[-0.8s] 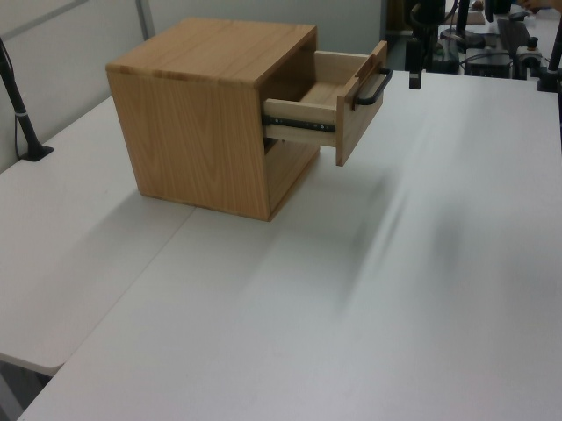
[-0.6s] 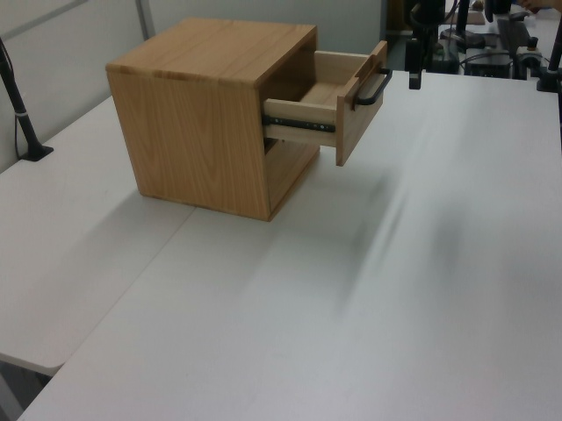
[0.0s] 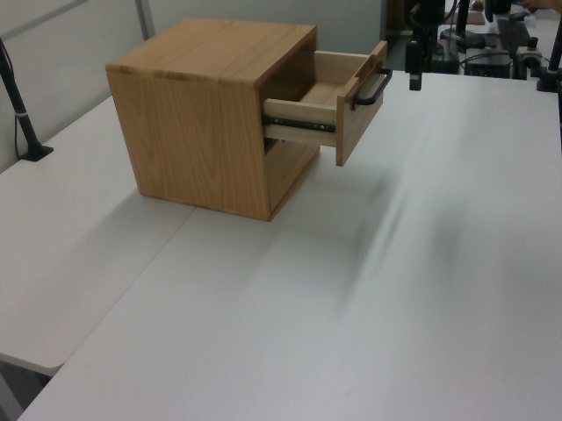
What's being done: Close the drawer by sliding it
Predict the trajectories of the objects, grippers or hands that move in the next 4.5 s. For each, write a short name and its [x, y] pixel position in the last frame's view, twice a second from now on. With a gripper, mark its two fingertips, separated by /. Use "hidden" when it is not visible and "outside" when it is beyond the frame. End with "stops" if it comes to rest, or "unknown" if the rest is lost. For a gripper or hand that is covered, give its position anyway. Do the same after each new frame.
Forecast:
wooden drawer with black handle: [323, 98] [323, 98] [319, 98] [304, 96] [280, 93] [258, 90] [251, 89] stops
gripper: [426, 72]/[416, 89] [404, 95]/[403, 96] [386, 109]/[385, 110] [368, 110]/[367, 111] [339, 109]/[339, 110] [304, 100]/[304, 100] [302, 100]/[301, 100] [343, 115]/[343, 115] [404, 82]/[402, 84] [428, 60]/[414, 76]

